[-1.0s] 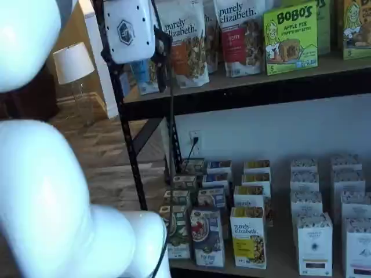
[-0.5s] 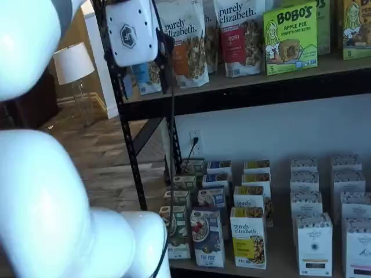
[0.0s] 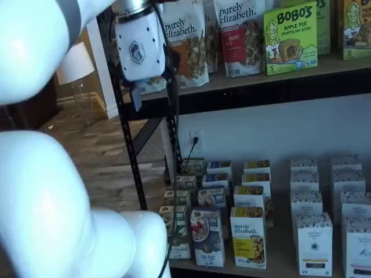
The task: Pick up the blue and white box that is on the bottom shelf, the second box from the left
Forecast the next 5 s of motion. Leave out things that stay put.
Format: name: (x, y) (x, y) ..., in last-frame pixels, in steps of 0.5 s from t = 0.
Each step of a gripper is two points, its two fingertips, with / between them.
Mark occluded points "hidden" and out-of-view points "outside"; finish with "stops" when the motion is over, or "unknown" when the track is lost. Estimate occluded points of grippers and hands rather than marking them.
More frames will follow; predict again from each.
gripper: (139, 105)/(171, 100) (149, 127)/(180, 124) (156, 156)/(184, 155) (158, 178)/(185, 178) (160, 201)/(186, 201) (161, 212)/(185, 213) (163, 217)/(186, 217) (167, 217)/(189, 216) (173, 217)/(194, 216) (182, 217)/(203, 215) (188, 214)/(208, 213)

